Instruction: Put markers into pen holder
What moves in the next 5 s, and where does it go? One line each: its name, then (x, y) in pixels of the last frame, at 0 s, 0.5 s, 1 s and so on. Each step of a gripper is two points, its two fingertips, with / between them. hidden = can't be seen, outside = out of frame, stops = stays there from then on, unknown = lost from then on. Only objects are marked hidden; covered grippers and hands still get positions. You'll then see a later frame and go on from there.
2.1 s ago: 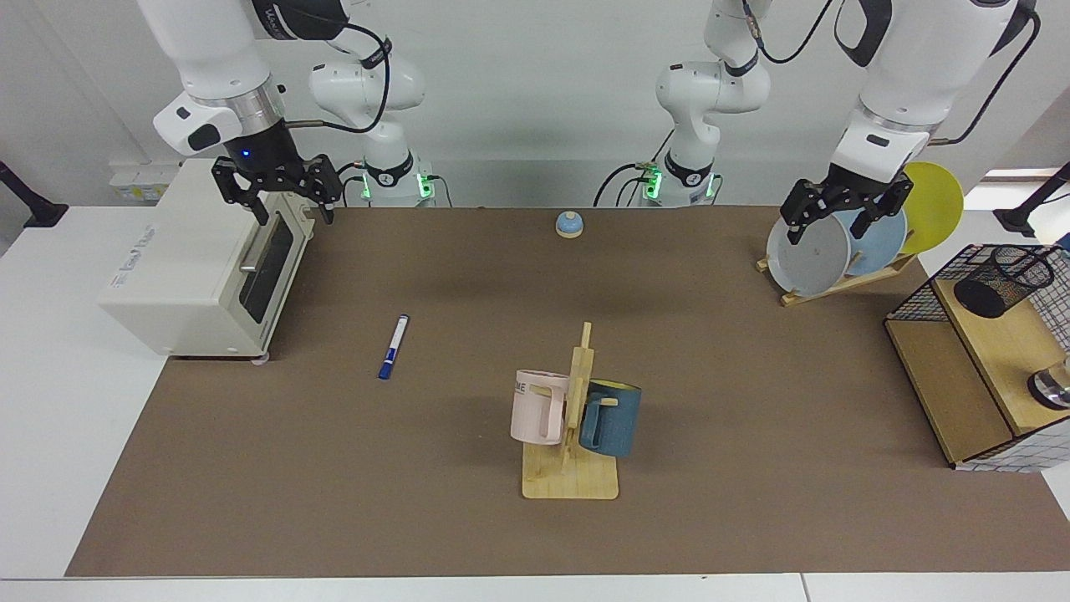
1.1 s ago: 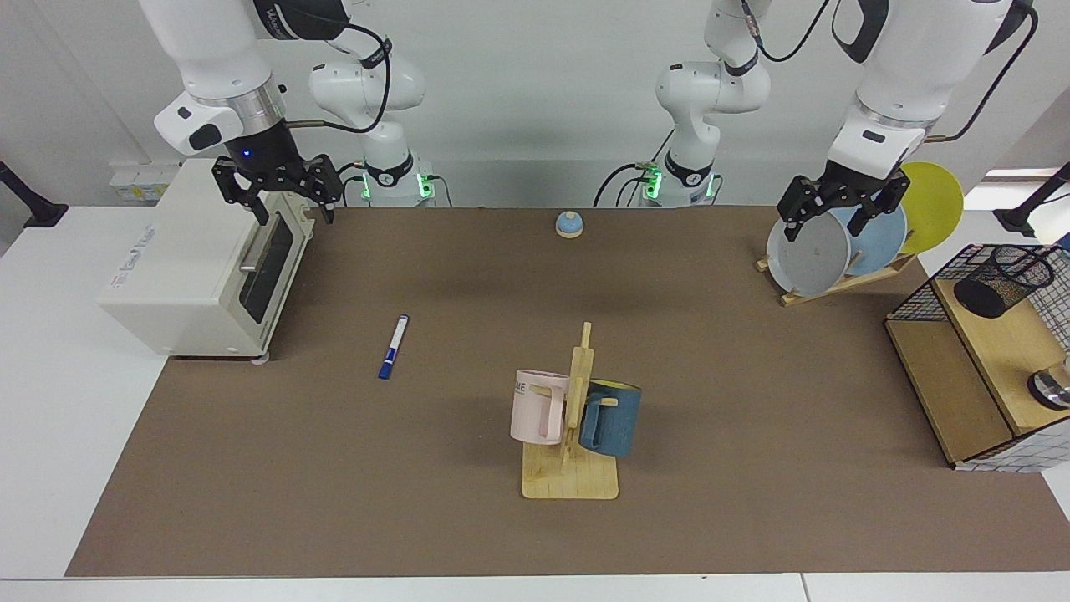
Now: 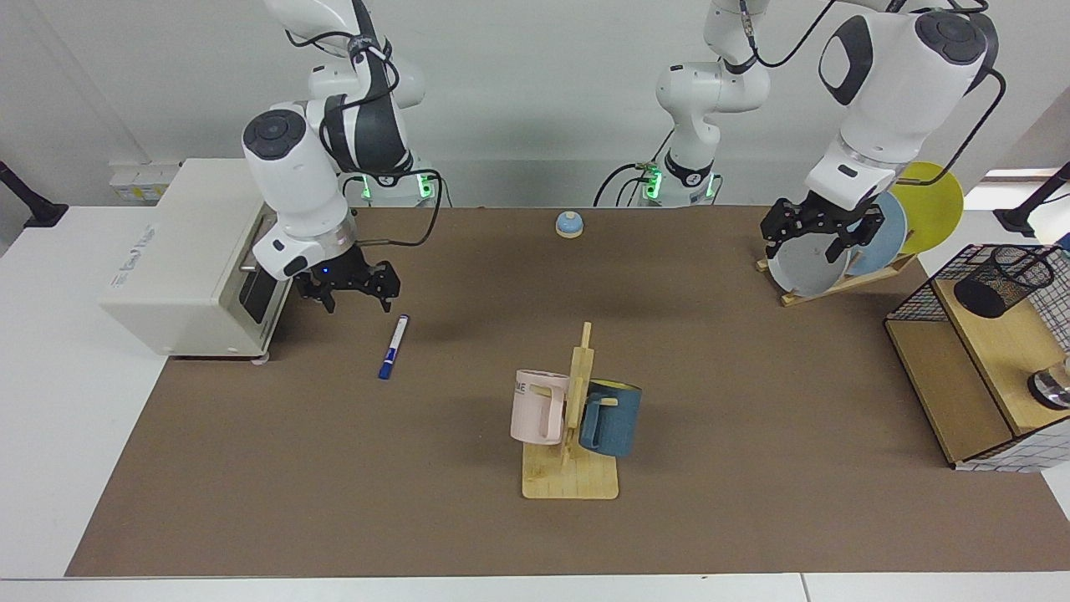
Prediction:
blue-capped white marker: (393, 346) (393, 346) (393, 346) (393, 346) (390, 346) (392, 341) (407, 321) (437, 284) (488, 262) (531, 245) (569, 228)
robot's left gripper: (771, 255)/(828, 259) (770, 258)/(825, 261) (770, 258)/(825, 261) (770, 257)/(825, 260) (770, 257)/(826, 260) (771, 257)/(826, 260) (777, 248)/(836, 252) (769, 240)/(831, 254) (738, 224)/(790, 256) (700, 203)/(743, 243) (656, 179)/(694, 222)
robot's right gripper: (334, 307)/(386, 307) (348, 340)/(396, 342) (354, 358)/(398, 362) (364, 363)/(398, 366) (375, 365)/(389, 367) (380, 366)/(388, 367) (395, 341)/(403, 342) (420, 303)/(429, 305) (468, 279)/(474, 283) (510, 259)/(515, 265) (553, 239)/(557, 245)

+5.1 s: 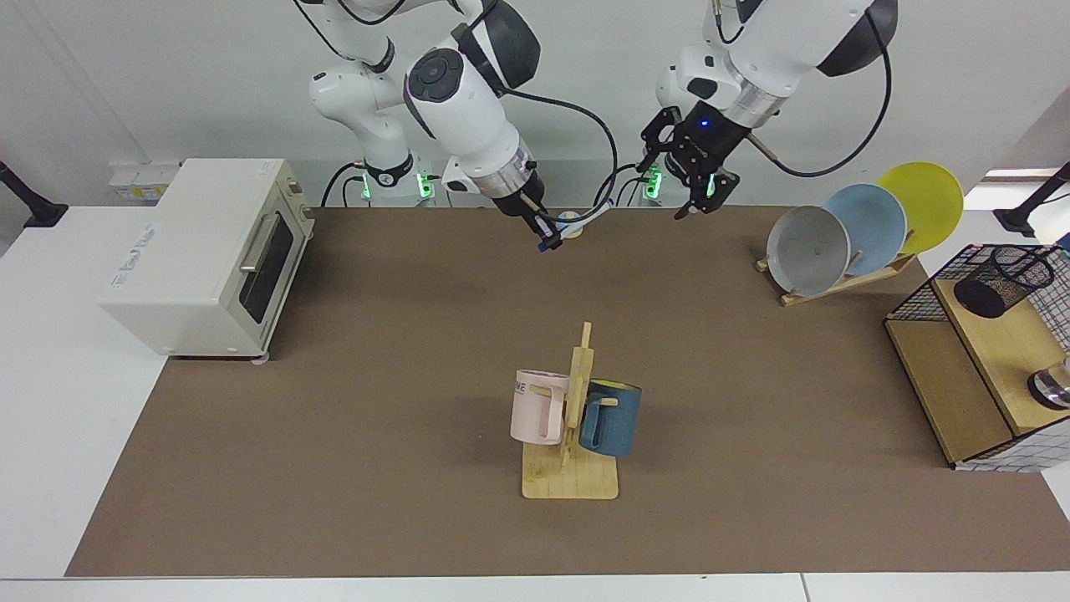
blue-capped white marker: (575, 226) (575, 226) (577, 221) (577, 219) (577, 219) (578, 220) (582, 222) (597, 230) (642, 245) (721, 258) (816, 253)
robot's left gripper: (646, 176)/(682, 219) (590, 161)/(620, 202) (573, 176)/(602, 215) (576, 187)/(604, 224) (586, 199)/(605, 224) (595, 209)/(600, 216) (598, 211)/(603, 217) (613, 217)/(619, 224) (654, 232)/(661, 238) (734, 244)/(742, 250) (836, 234)/(844, 240)
robot's right gripper: (553, 239)/(557, 245) (553, 238)/(557, 245) (556, 234)/(559, 240) (555, 232)/(558, 238) (555, 232)/(558, 238) (555, 231)/(559, 238) (552, 224)/(563, 241) (502, 213)/(537, 237) (379, 234)/(430, 240) (304, 242)/(359, 244) (279, 233)/(337, 236)

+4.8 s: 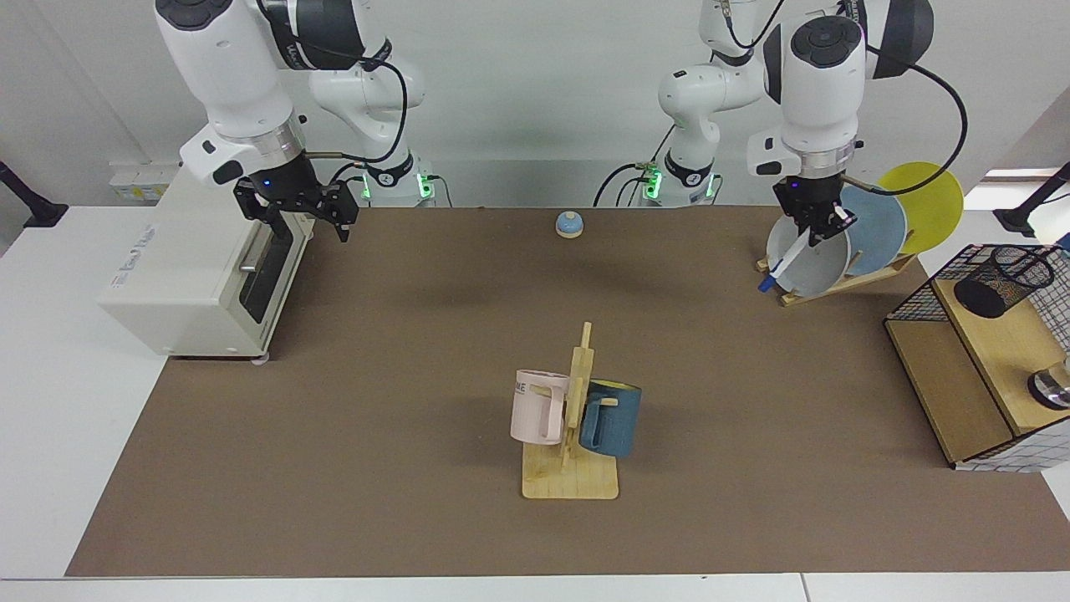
blue-capped white marker: (787, 258) (871, 244) (939, 245) (1007, 245) (1042, 239) (1043, 239) (1040, 247) (1040, 260) (1032, 280) stops
robot's left gripper: (802, 239)/(810, 244) (892, 221)/(900, 227) (972, 220)/(980, 226) (1060, 222)/(1066, 230) outside outside outside outside outside (978, 216)/(1033, 249) (851, 238)/(917, 256)

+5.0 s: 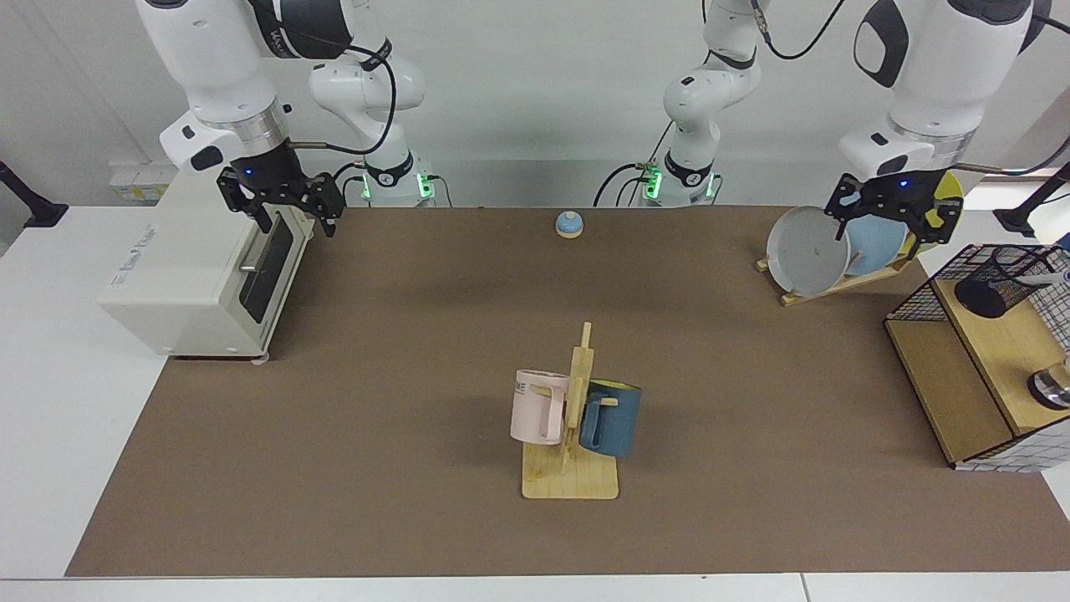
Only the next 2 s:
robot's left gripper: (841, 238)/(907, 255) (793, 240)/(854, 243) (780, 233)/(837, 231) (777, 229)/(836, 227) (766, 225)/(825, 225)

